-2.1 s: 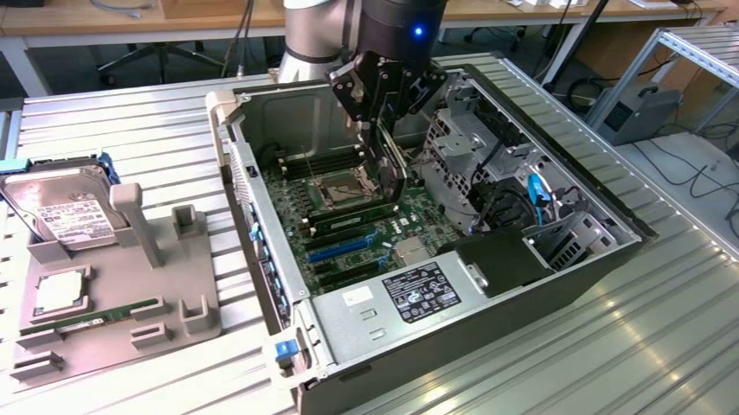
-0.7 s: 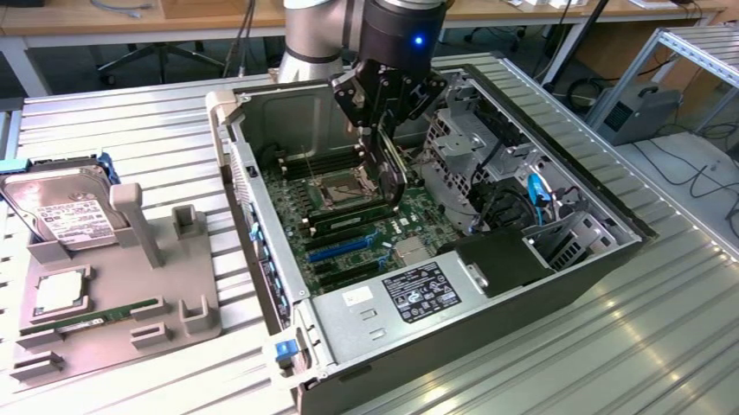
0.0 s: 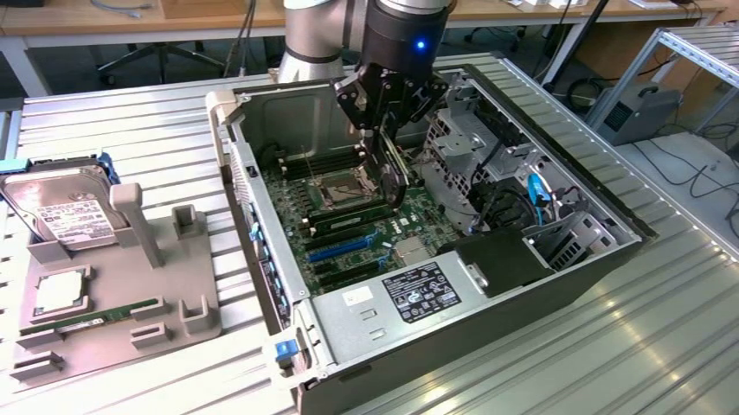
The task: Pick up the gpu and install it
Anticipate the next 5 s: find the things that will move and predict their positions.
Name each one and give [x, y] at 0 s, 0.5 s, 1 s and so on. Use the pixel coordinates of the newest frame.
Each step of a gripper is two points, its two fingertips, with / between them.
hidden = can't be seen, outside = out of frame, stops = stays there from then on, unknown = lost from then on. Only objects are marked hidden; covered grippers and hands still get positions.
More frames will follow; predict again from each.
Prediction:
gripper: [386, 146]/[373, 148] [386, 147]/[374, 149] [386, 149]/[374, 151] [386, 150]/[374, 152] [387, 151]/[374, 153] [387, 153]/[374, 155] [387, 155]/[375, 157] stops

